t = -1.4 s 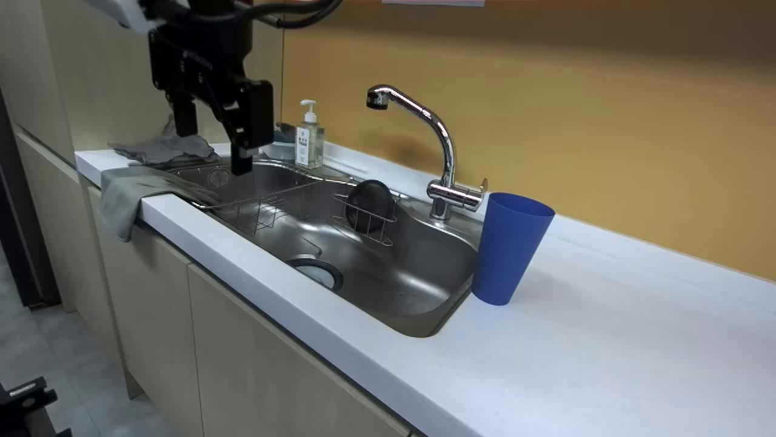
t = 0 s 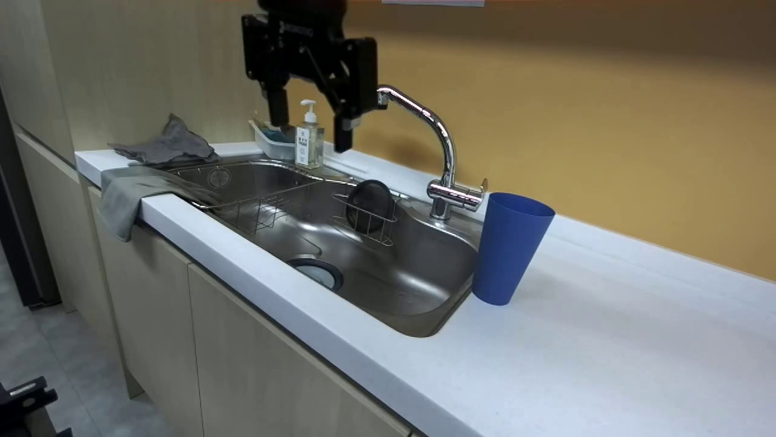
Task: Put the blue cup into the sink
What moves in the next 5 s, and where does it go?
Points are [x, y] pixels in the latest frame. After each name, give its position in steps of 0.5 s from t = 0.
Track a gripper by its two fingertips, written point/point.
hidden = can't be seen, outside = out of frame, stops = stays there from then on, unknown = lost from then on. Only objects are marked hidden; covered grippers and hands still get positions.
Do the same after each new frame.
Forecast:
blue plastic cup: [509, 246] [509, 246] [509, 246] [509, 246] [509, 246] [509, 246] [509, 246] [509, 247] [496, 241] [451, 222] [409, 226]
black two-finger gripper: [280, 124]/[343, 149] [309, 118]/[375, 142] [356, 131]/[424, 153] [406, 142]/[476, 162] [436, 151]/[505, 171] [453, 166]/[520, 185] [464, 184]/[523, 203] [473, 204]/[510, 216] [468, 208]/[484, 212] [427, 191]/[437, 193] [386, 199]/[396, 200]

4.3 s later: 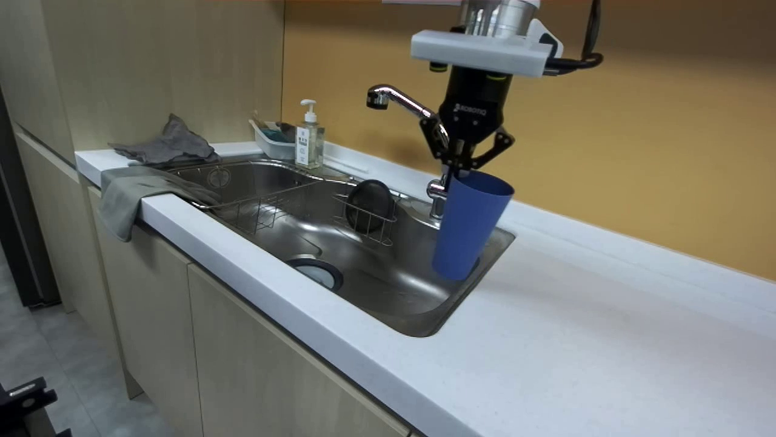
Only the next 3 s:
blue plastic cup: [469, 223] [414, 219] [406, 246] [402, 276] [401, 289] [401, 297] [401, 306]
black two-finger gripper: [445, 191]/[456, 193] [390, 191]/[400, 192] [384, 220]/[393, 222] [380, 252]/[390, 253] [380, 266]/[389, 267] [380, 276]/[388, 277] [380, 285]/[388, 286]

